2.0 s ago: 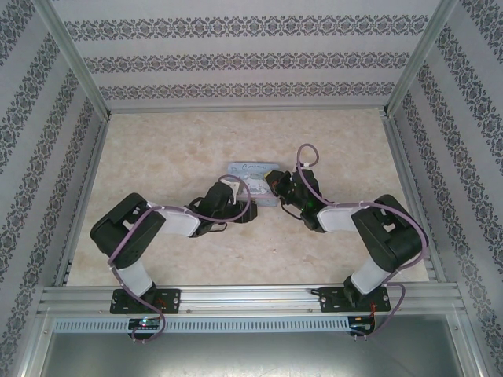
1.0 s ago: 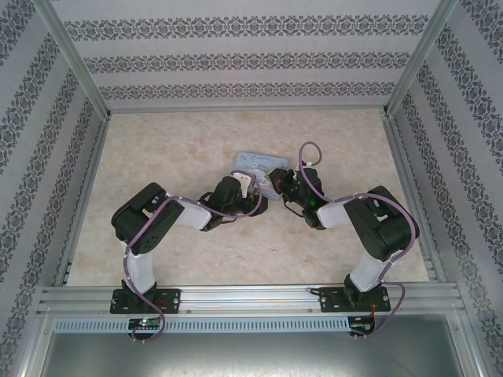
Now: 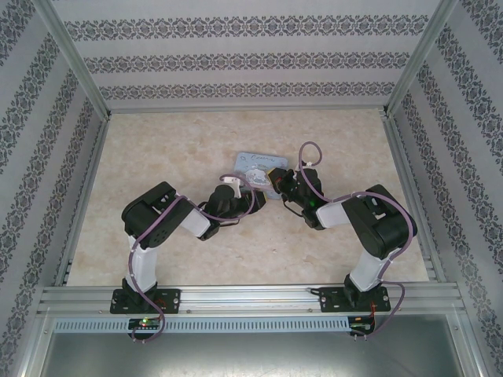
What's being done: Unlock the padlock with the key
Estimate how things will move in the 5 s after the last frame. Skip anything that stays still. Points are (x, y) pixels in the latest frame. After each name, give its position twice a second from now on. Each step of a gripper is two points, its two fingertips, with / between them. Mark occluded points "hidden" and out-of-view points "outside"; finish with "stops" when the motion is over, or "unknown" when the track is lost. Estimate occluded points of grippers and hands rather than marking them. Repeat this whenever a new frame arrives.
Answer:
small blue padlock: hidden hidden hidden hidden hidden hidden (252, 195) (256, 198) (263, 196) (261, 192) (260, 190)
small silver key on ring: hidden hidden hidden hidden hidden hidden (274, 207) (277, 219) (277, 214) (280, 210) (275, 206)
robot's left gripper: (258, 197)/(265, 196) (259, 198)/(267, 198) (260, 200)/(268, 199) (259, 199)/(264, 198) (261, 199)/(262, 199) (256, 197)/(257, 197) (250, 197)/(251, 197) (256, 202)/(256, 202) (262, 200)/(263, 199) (261, 195)/(261, 195) (259, 193)/(260, 192)
robot's right gripper: (269, 172)/(269, 172) (269, 172)/(269, 172) (269, 172)/(269, 172) (269, 172)/(269, 172) (269, 172)/(269, 172) (273, 165)/(273, 165) (280, 197)/(280, 197) (278, 217)/(278, 218) (279, 214)/(280, 215) (282, 208)/(282, 208) (275, 205)/(275, 205)

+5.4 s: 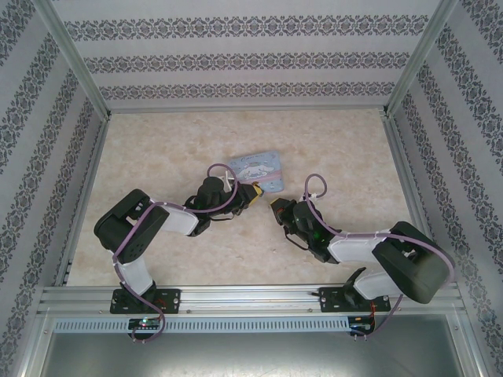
small silver key on ring: (270, 203) (269, 201) (268, 198) (267, 196) (266, 194) (266, 192) (266, 189) (266, 187) (266, 186) (266, 186) (267, 189)
robot's right gripper: (272, 203)/(272, 203) (271, 202)/(271, 202) (270, 197)/(270, 197) (269, 196)/(269, 196) (268, 194)/(268, 195) (269, 193)/(269, 193) (268, 190)/(268, 190) (271, 185)/(271, 186) (270, 184)/(270, 185) (267, 182)/(267, 182) (266, 181)/(267, 186)

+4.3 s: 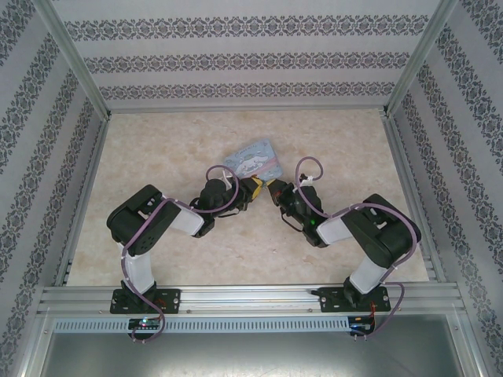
light blue cartoon tin box: (253, 165) (255, 167) (257, 169) (259, 171) (261, 175) (265, 178) stops
small blue padlock: (259, 181) (261, 183) (262, 186) (262, 190) (262, 192) hidden hidden hidden hidden (265, 191) (265, 193)
small silver key on ring: (266, 185) (267, 188) (268, 192) (267, 196) (266, 200) hidden hidden hidden hidden hidden (267, 202)
robot's left gripper: (261, 185)/(261, 184) (261, 184)/(261, 184) (265, 191)/(265, 191) (263, 194)/(263, 194) (263, 195)/(263, 195) stops
robot's right gripper: (267, 183)/(268, 183) (267, 182)/(267, 183) (269, 181)/(273, 193) (281, 194)/(293, 203) (269, 204)/(280, 202) (269, 209)/(281, 203) (267, 206)/(276, 202) (269, 204)/(272, 202) (268, 204)/(268, 204) (271, 192)/(281, 191) (271, 199)/(282, 197)

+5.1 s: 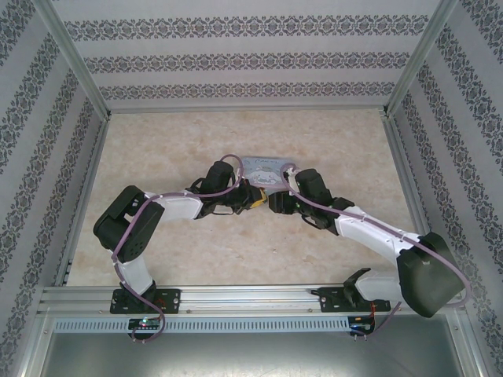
light blue cartoon tin box: (267, 179) (262, 181) (260, 178) (259, 174) (257, 171) (257, 171) (257, 171) (259, 173) stops
robot's left gripper: (264, 199)/(264, 199) (255, 209)/(261, 204) (247, 213)/(260, 204) (243, 200)/(259, 189) (223, 182)/(239, 170) (221, 182)/(237, 169) (221, 183)/(237, 170) (217, 172)/(237, 163) (224, 178)/(248, 179) (223, 182)/(249, 185) (227, 181)/(251, 185)
robot's right gripper: (270, 199)/(282, 197) (262, 200)/(275, 202) (261, 185)/(273, 190) (265, 187)/(274, 190) (263, 196)/(272, 197) (260, 196)/(268, 197) (263, 196)/(264, 196) (265, 198)/(266, 198) (270, 200)/(270, 200) (272, 199)/(272, 199) (275, 195)/(275, 196)

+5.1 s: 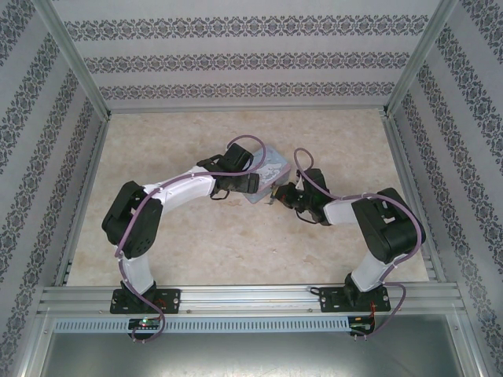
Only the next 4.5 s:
small blue padlock: (274, 192) (283, 179) (298, 183) (315, 192) (332, 200) stops
small silver key on ring: (270, 202) (278, 188) (292, 190) (308, 196) (323, 203) stops
robot's left gripper: (227, 181)/(252, 185) (230, 179)/(254, 183) (230, 182)/(255, 186) (227, 180)/(254, 184) (203, 166)/(231, 166) (153, 167)/(182, 164) (139, 172)/(167, 170) (148, 180)/(174, 180) stops
robot's right gripper: (276, 193)/(276, 193) (284, 176)/(285, 176) (302, 183)/(302, 183) (325, 192)/(327, 195) (349, 173)/(362, 194) (365, 163)/(383, 184) (345, 172)/(372, 181) (328, 170)/(355, 172) stops

